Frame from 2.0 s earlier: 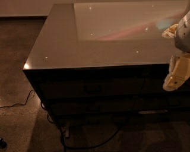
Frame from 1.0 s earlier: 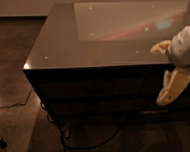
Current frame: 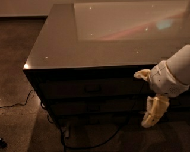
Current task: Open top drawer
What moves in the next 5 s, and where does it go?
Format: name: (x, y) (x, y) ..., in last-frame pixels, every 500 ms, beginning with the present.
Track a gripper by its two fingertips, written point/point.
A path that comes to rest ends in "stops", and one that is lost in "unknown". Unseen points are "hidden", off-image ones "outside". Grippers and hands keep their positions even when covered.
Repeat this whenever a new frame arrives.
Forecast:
robot gripper: (134, 76)/(143, 126) (124, 83)/(130, 129) (117, 85)/(122, 129) (113, 84)/(115, 125) (108, 79)/(108, 119) (107, 75)/(109, 113) (106, 75)/(108, 112) (106, 77)/(106, 112) (102, 75)/(103, 108) (103, 76)/(104, 108) (103, 77)/(104, 108)

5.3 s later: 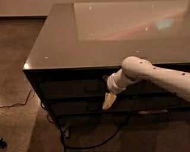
dark gray drawer: (92, 88) (92, 88) (92, 88) (92, 91) (93, 96) (93, 97) (93, 96) stops
robot gripper: (103, 77)/(104, 109) (102, 76)/(102, 106) (100, 77)/(101, 103) (101, 82)/(101, 101) (101, 92)/(102, 103) (101, 92)/(102, 104) (102, 90)/(103, 102) (103, 83)/(106, 109) (104, 78)/(109, 116) (102, 81)/(108, 118) (100, 85)/(106, 120)

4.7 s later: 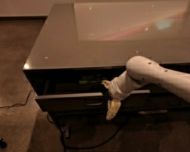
dark gray drawer: (93, 95) (93, 95) (93, 96) (93, 98) (93, 101) (93, 103) (93, 101) stops
green chip bag: (94, 77) (94, 78) (94, 78) (94, 80) (94, 83) (94, 86) (94, 84) stops
robot gripper: (102, 83)/(107, 119) (100, 86)/(105, 120) (99, 91)/(102, 119) (99, 96)/(101, 111) (99, 102)/(101, 109) (101, 107)/(103, 115) (105, 101)/(109, 119) (107, 88)/(117, 131) (104, 87)/(114, 129) (102, 87)/(112, 128) (99, 91)/(110, 128)

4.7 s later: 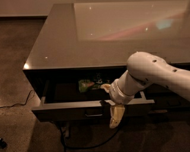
dark gray drawer: (93, 101) (93, 101) (93, 101) (93, 101) (94, 103) (94, 109) (94, 111) stops
green chip bag: (94, 83) (94, 83) (94, 83) (94, 83) (94, 85) (95, 92) (95, 95) stops
robot gripper: (101, 87)/(111, 127) (99, 92)/(109, 129) (97, 98)/(107, 131) (96, 103)/(104, 130) (96, 107)/(100, 120) (102, 116)/(104, 122) (107, 119)/(108, 123) (109, 119)/(111, 123) (108, 119)/(109, 123) (102, 106)/(109, 130) (100, 106)/(105, 125)

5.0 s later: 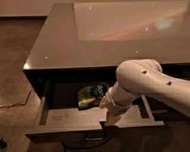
dark gray drawer: (94, 112) (94, 112) (94, 112) (94, 112) (94, 112) (95, 113) (95, 114) (95, 116) (95, 117) (95, 118) (96, 119)
green chip bag: (95, 96) (95, 96) (95, 96) (95, 96) (95, 96) (95, 98) (95, 99) (95, 101) (95, 103) (96, 105) (96, 107)
robot gripper: (100, 106)/(105, 125) (100, 112)/(102, 119) (99, 115)/(100, 118) (98, 116)/(99, 119) (97, 118)/(98, 121) (97, 120)/(99, 123) (98, 122)/(99, 126) (99, 125)/(101, 129) (102, 129)/(103, 132) (103, 132)/(104, 135) (102, 135)/(103, 138)

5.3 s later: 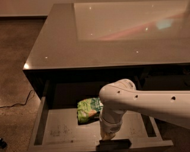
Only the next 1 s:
robot gripper: (102, 137)/(103, 140) (101, 134)/(103, 141) (99, 127)/(104, 142)

